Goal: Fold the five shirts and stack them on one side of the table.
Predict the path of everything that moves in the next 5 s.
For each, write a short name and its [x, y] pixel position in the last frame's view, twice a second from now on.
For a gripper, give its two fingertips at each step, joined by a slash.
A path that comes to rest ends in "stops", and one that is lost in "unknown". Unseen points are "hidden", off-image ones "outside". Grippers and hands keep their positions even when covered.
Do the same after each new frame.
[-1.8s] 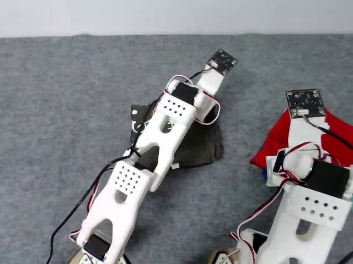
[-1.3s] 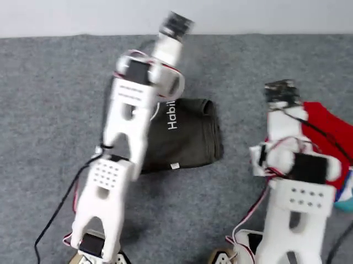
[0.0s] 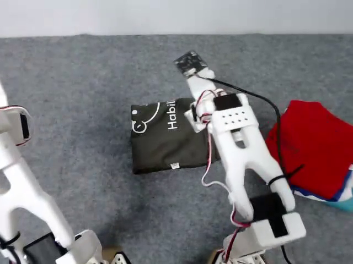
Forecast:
dark green printed shirt: [176, 136] [176, 136] [176, 136] [177, 138] [177, 138] [177, 138] [177, 138] [182, 134] [189, 128] [197, 123] [200, 120]
right gripper: [198, 107]/[205, 103] [190, 130]/[198, 128] [189, 122]/[199, 119] [203, 129]/[214, 127] [162, 119]/[175, 113] [179, 118]/[194, 115] [191, 118]/[207, 115] [199, 114]/[213, 111] [206, 109]/[218, 105] [214, 104]/[223, 99] [215, 103]/[223, 99]

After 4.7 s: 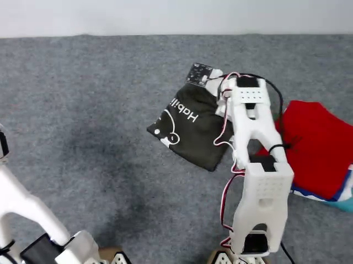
dark green printed shirt: [200, 120] [200, 120] [200, 120] [202, 119] [210, 118] [217, 117] [250, 117] [288, 132] [303, 145] stops
right gripper: [217, 102]/[224, 97] [214, 103]/[221, 101] [210, 105]/[218, 104] [211, 103]/[218, 104] [217, 98]/[224, 99] [223, 92]/[229, 93] [256, 89]/[261, 90] [306, 104]/[312, 105] [338, 116]/[344, 117] [317, 101]/[328, 102] [300, 98]/[312, 99]

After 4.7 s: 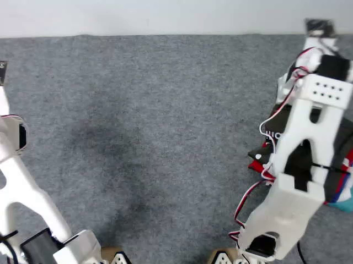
left gripper: [7, 129]/[13, 128] [7, 129]/[13, 128] [7, 129]/[13, 128] [7, 129]/[13, 128] [7, 129]/[13, 128] [7, 129]/[13, 128] [7, 129]/[13, 128] [7, 129]/[13, 128] [7, 129]/[13, 128] [15, 127]/[22, 127] [28, 146]/[35, 145]
right gripper: [298, 90]/[311, 91] [302, 103]/[313, 104] [291, 110]/[303, 110] [291, 117]/[304, 116] [300, 123]/[312, 123] [337, 151]/[348, 150] [341, 138]/[351, 137] [342, 133]/[352, 134] [338, 124]/[349, 125] [335, 110]/[346, 112] [322, 122]/[332, 124]

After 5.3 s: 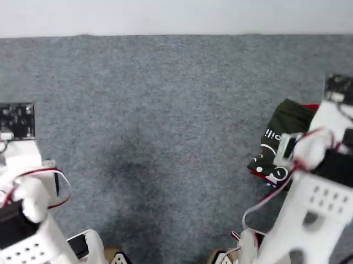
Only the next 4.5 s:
left gripper: [36, 165]/[42, 164] [62, 170]/[68, 168] [74, 171]/[81, 170] [87, 173]/[93, 172] [100, 174]/[106, 174] stops
right gripper: [311, 140]/[319, 142] [288, 169]/[295, 171] [276, 171]/[282, 173] [263, 173]/[270, 174] [251, 175]/[257, 175] stops

